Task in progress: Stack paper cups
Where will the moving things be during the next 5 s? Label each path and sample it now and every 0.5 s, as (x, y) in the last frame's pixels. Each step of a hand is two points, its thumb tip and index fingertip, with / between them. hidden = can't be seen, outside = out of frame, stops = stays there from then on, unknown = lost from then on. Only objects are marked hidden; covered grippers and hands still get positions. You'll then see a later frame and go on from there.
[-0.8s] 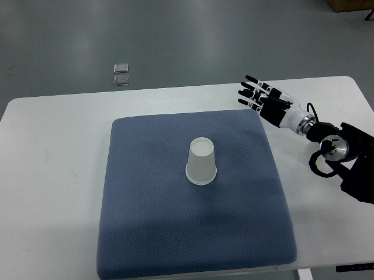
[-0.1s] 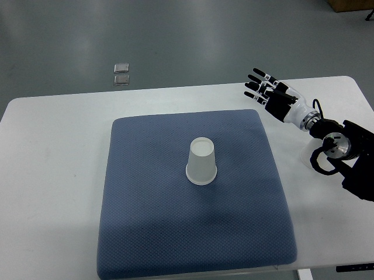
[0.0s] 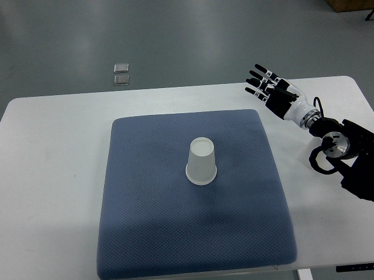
white paper cup: (320, 148) (320, 148) (320, 148) (320, 148) (320, 148) (319, 148) (303, 135) (278, 114) (244, 121) (207, 134) (200, 132)
black and white robot hand: (252, 80)/(255, 65) (273, 80)/(269, 52) (288, 69)/(289, 38) (327, 123)/(309, 92) (340, 149)/(314, 119) (332, 153)/(310, 131) (313, 139)/(293, 124) (290, 116)/(269, 101) (256, 122)/(233, 108) (220, 136)/(195, 123) (214, 133)/(188, 120)

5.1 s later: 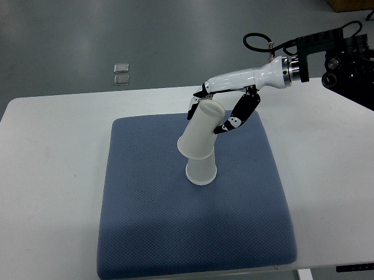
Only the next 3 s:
white paper cup: (200, 130) (204, 128) (204, 135) (202, 155) (202, 159) stops
black and white robot hand: (214, 131)/(188, 118) (217, 129)/(192, 117) (217, 136)/(193, 124) (223, 142)/(183, 115) (219, 138)/(186, 103) (219, 82)/(216, 48) (234, 85)/(235, 69)

